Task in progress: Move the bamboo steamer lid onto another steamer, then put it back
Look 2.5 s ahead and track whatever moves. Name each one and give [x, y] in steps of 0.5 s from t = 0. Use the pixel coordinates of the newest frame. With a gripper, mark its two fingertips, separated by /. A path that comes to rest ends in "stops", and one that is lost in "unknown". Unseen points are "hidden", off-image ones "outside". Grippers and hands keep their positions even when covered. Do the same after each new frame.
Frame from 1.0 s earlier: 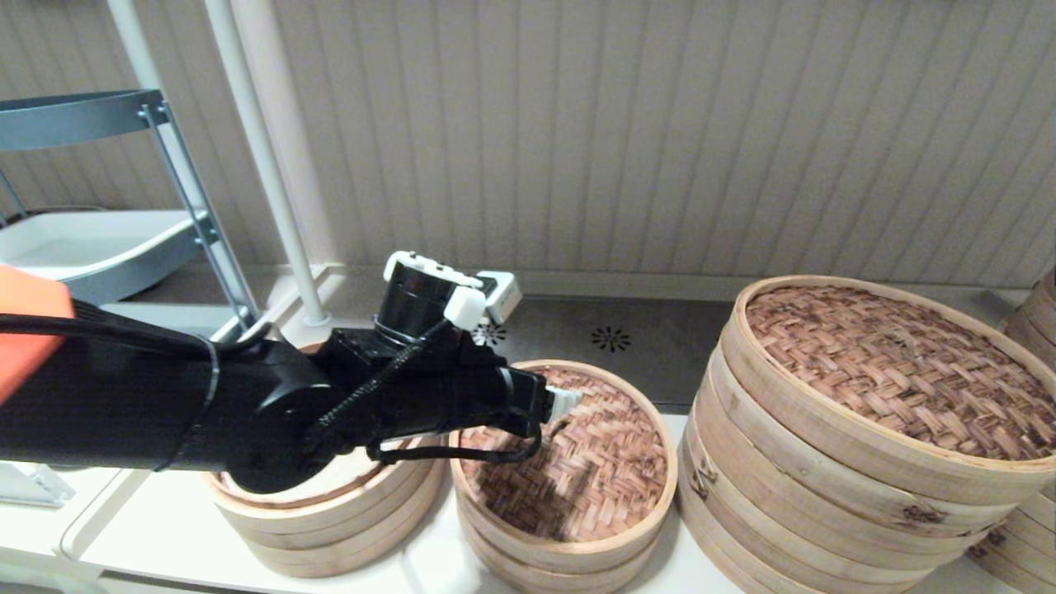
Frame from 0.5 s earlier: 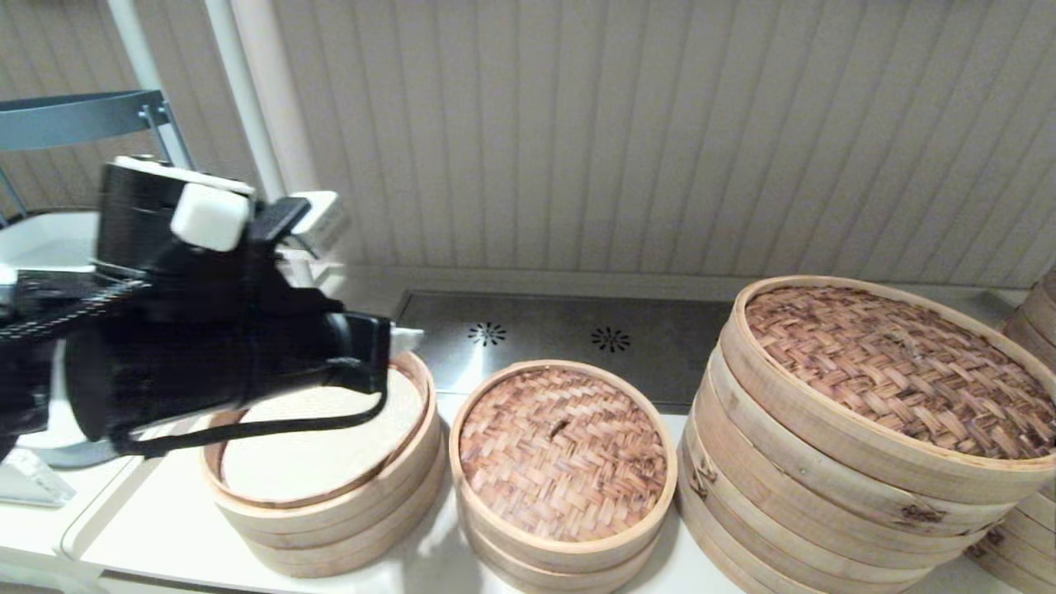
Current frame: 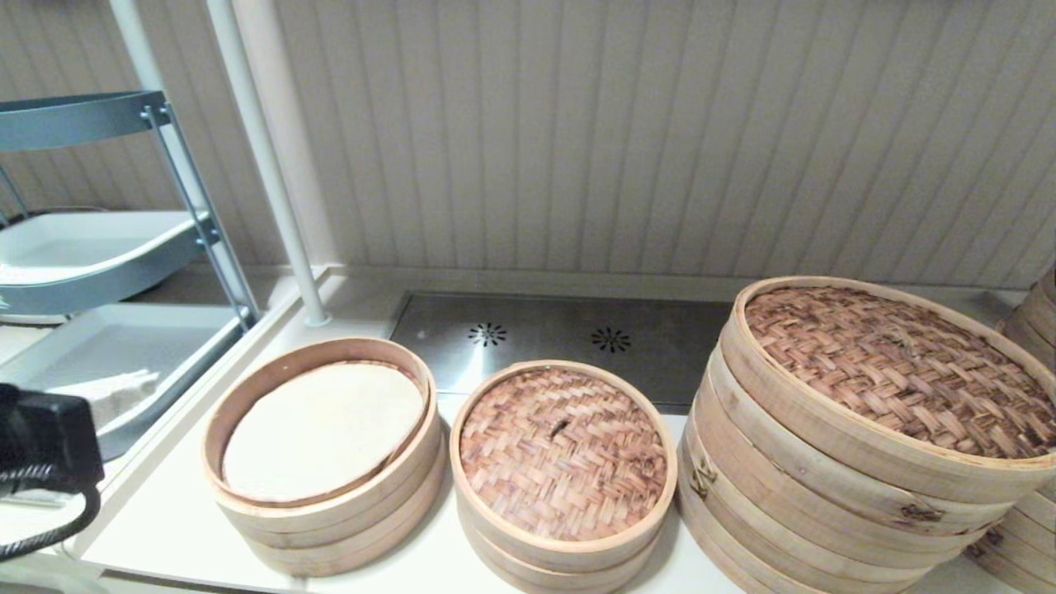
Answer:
robot's left gripper: [150, 379]/[152, 380] [28, 542]/[30, 541] outside outside outside outside

